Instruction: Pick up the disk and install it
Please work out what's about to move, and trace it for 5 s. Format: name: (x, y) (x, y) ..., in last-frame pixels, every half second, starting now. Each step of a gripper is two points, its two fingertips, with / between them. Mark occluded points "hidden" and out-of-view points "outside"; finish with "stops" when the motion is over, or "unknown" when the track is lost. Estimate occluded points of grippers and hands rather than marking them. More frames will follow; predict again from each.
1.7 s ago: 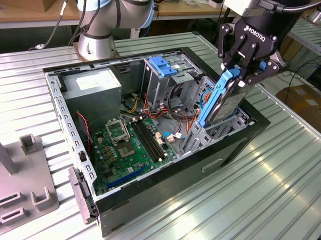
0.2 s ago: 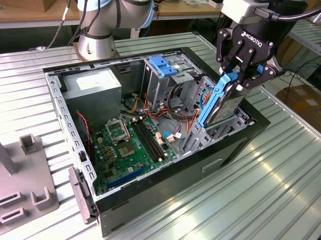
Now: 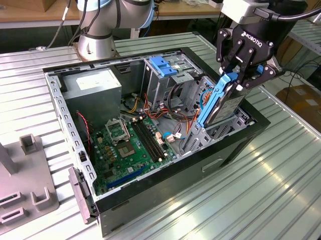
hard disk in blue caddy: (228, 97) (228, 97) (228, 98) (228, 98) (227, 100) (226, 102) (224, 104) (222, 107) (221, 109) (219, 112) (218, 114)
gripper: (223, 85)/(232, 93) (223, 85)/(232, 94) (223, 85)/(231, 94) (222, 86)/(231, 95) (222, 87)/(231, 95) (221, 88)/(230, 97) (219, 91)/(228, 100) (217, 95)/(226, 103) (216, 98)/(224, 107) (215, 101)/(222, 110) (213, 104)/(221, 112)

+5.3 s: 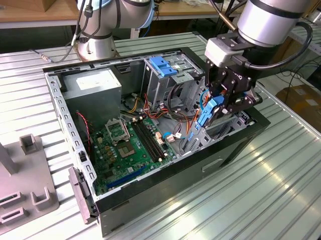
hard disk in blue caddy: (217, 116) (216, 117) (216, 118) (215, 118) (215, 119) (214, 120) (207, 131) stops
gripper: (212, 106)/(220, 114) (211, 108)/(219, 116) (211, 109)/(218, 117) (211, 109)/(218, 117) (210, 110)/(217, 118) (209, 111)/(217, 120) (209, 111)/(217, 120) (213, 116)/(213, 116) (213, 116)/(213, 116) (213, 116)/(213, 116) (216, 114)/(216, 115)

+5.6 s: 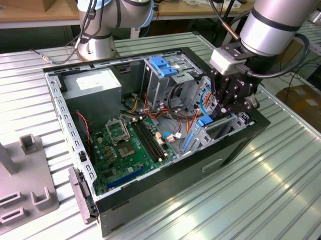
gripper: (219, 113)/(219, 113) (219, 113)/(219, 113) (220, 112)/(220, 112) (222, 111)/(222, 111) (225, 110)/(225, 110) (229, 107)/(229, 107) (232, 104)/(232, 104) (233, 103)/(233, 103) (236, 102)/(236, 102) (240, 100)/(240, 100) (240, 99)/(240, 99)

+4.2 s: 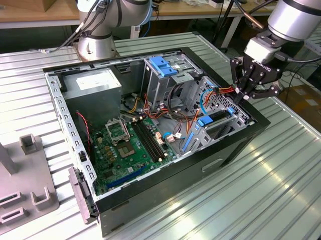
gripper: (238, 101)/(238, 101) (240, 99)/(240, 99) (240, 99)/(240, 99) (240, 98)/(240, 99) (239, 98)/(240, 98) (239, 98)/(239, 98) (240, 97)/(240, 97) (239, 96)/(240, 96) (239, 94)/(239, 94) (239, 91)/(239, 91) (239, 90)/(239, 90)

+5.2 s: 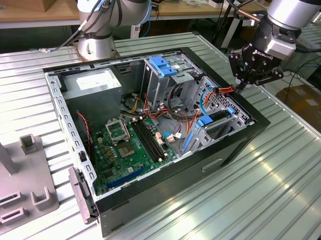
gripper: (238, 89)/(238, 89) (238, 88)/(238, 88) (238, 88)/(238, 88) (238, 88)/(238, 88) (237, 86)/(237, 86) (235, 84)/(235, 84) (235, 83)/(235, 84) (234, 84)/(234, 84) (234, 85)/(236, 85) (234, 85)/(237, 85) (233, 85)/(238, 85)

